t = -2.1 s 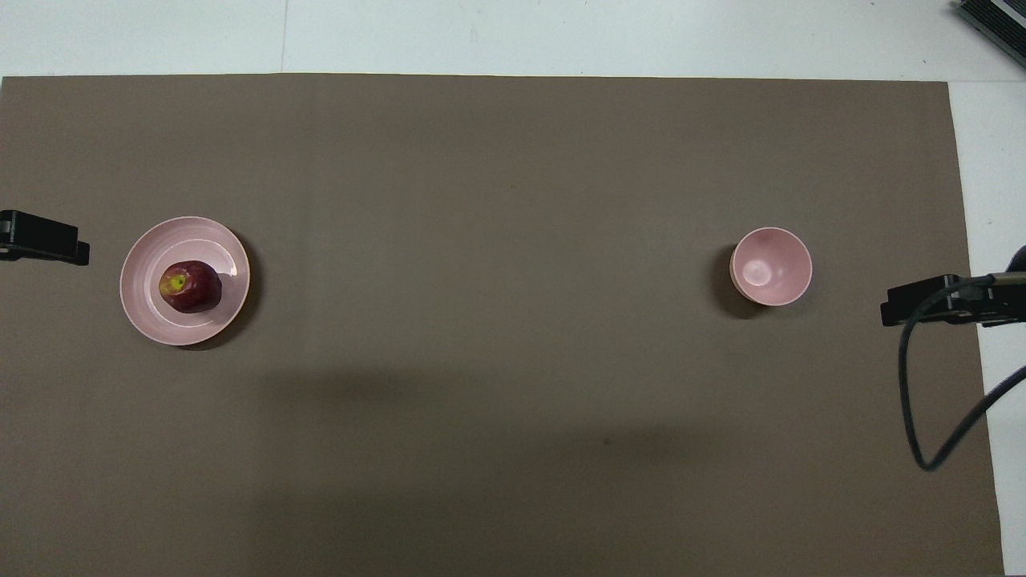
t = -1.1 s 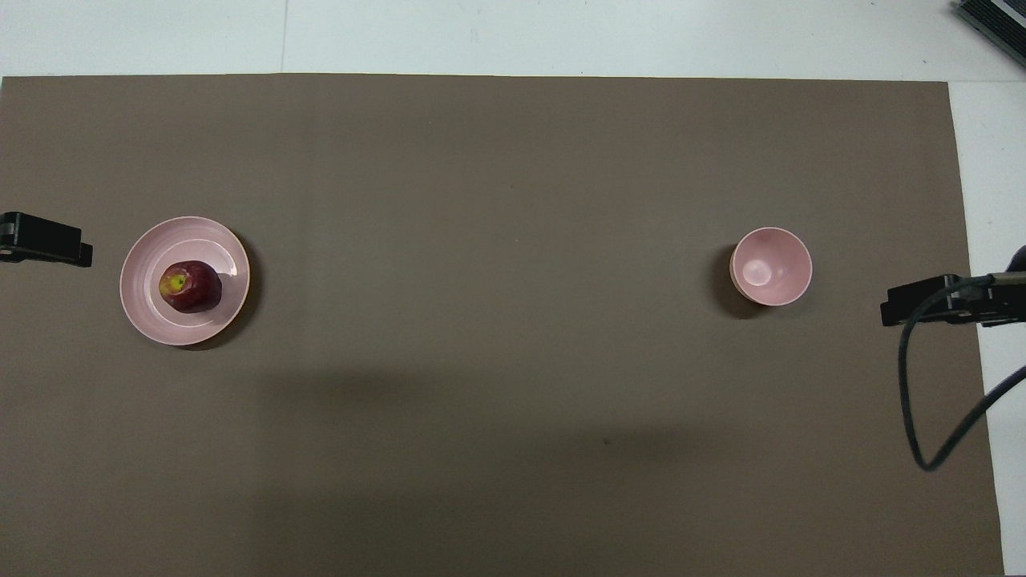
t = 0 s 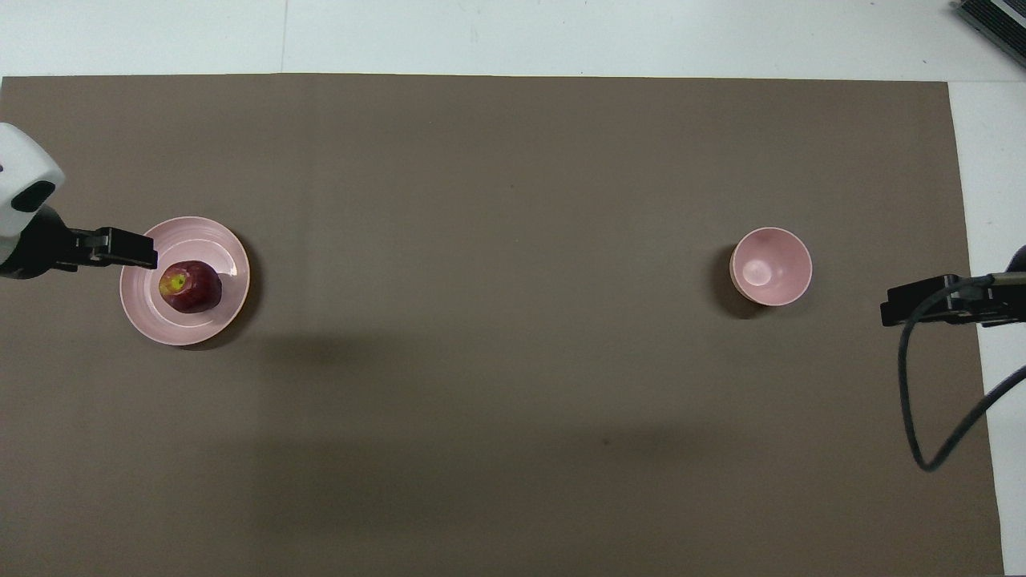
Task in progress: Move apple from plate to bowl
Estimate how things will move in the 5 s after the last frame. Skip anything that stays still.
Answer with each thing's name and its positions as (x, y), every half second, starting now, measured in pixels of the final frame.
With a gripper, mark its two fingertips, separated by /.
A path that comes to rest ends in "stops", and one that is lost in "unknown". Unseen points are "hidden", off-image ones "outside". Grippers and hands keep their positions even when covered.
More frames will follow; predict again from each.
dark red apple: (189, 287) (189, 287) (189, 287) (189, 287) (190, 288) (185, 286) (166, 274) (113, 263) (128, 310) (247, 321) (380, 327)
robot's left gripper: (150, 259)/(74, 262) (178, 260)/(109, 263) (209, 266)/(147, 269) (209, 278)/(150, 276) (223, 279)/(165, 275) (214, 288)/(172, 285) (194, 262)/(150, 259) (142, 248)/(90, 247) (157, 288)/(103, 301) (266, 293)/(223, 325) (402, 298)/(369, 345)
robot's right gripper: (981, 317)/(889, 315) (981, 317)/(889, 315) (981, 317)/(889, 315) (981, 317)/(889, 315) (980, 318)/(888, 316) (981, 317)/(890, 317) (939, 330)/(861, 334) (870, 337)/(810, 338) (801, 319)/(751, 313) (706, 312)/(668, 297) (633, 321)/(605, 287)

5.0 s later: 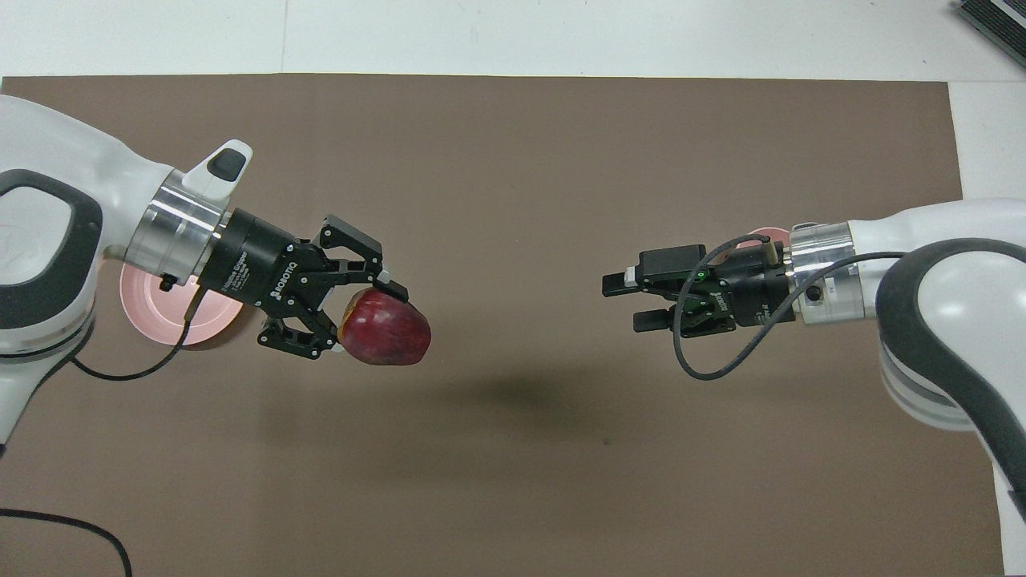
dark red apple: (385, 327) (462, 311) (525, 314) (564, 323) (595, 324) (594, 330) (598, 343) (637, 333) (681, 316) (742, 272) (776, 241)
robot's left gripper: (405, 298)/(373, 345) (479, 278)/(458, 335) (537, 282)/(519, 343) (575, 282)/(562, 343) (600, 293)/(588, 355) (600, 292)/(583, 370) (563, 311)/(527, 383) (486, 334)/(429, 388) (429, 316)/(366, 352) (346, 258)/(282, 293) (217, 222)/(144, 245)
robot's right gripper: (631, 321)/(604, 287) (607, 332)/(588, 291) (587, 336)/(567, 296) (585, 333)/(567, 291) (583, 339)/(566, 299) (582, 340)/(564, 306) (589, 353)/(563, 326) (643, 334)/(606, 315) (694, 324)/(644, 320) (770, 253)/(717, 264) (803, 236)/(751, 249)

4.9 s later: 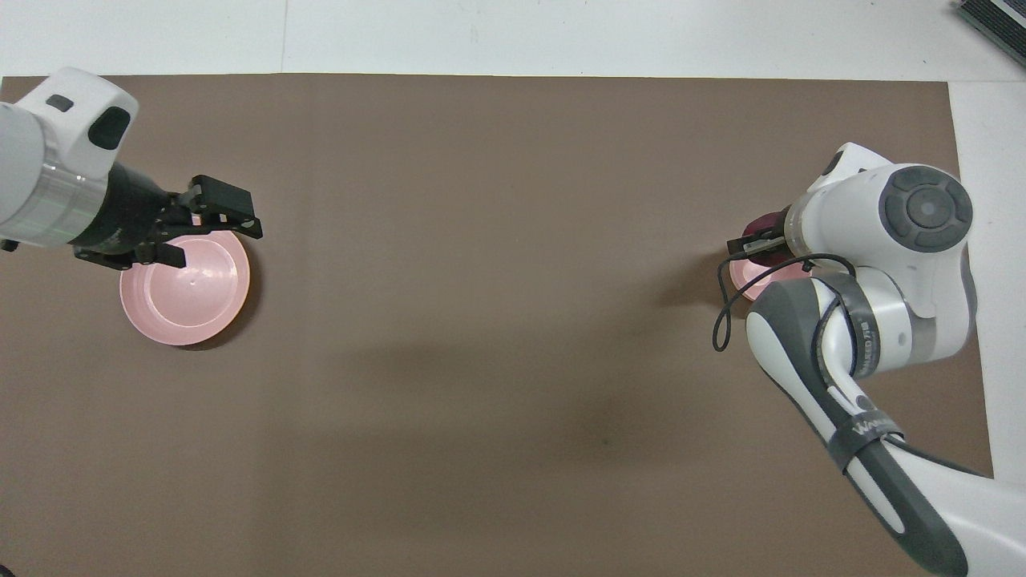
dark red apple: (773, 239) (782, 247) (774, 255) (767, 263) stops
robot's left gripper: (254, 230)/(184, 257) (108, 213)/(20, 227) (63, 265)/outside (63, 283)/outside (63, 291)/outside stops
robot's right gripper: (794, 233)/(742, 247) (812, 242)/(761, 252) (805, 249)/(756, 259) (798, 256)/(751, 266) (789, 259)/(739, 268) (794, 258)/(737, 269) (817, 242)/(754, 253) (892, 244)/(813, 249) (1004, 274)/(905, 274) outside/(939, 311) outside/(934, 305)

